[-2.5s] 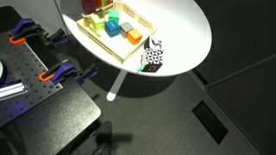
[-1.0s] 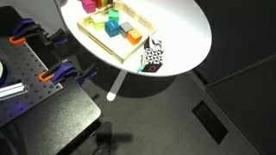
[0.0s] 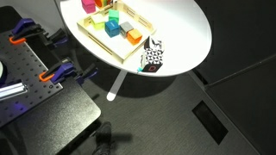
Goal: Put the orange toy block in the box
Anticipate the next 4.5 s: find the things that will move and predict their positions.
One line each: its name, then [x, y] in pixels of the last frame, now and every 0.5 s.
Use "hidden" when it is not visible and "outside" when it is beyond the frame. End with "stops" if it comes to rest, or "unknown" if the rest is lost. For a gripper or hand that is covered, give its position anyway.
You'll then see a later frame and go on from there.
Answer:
yellow-orange soft toy block with a circle: [103, 1] [103, 1] [105, 2] [108, 1] [114, 0] [120, 3] [125, 5] [127, 6] stops

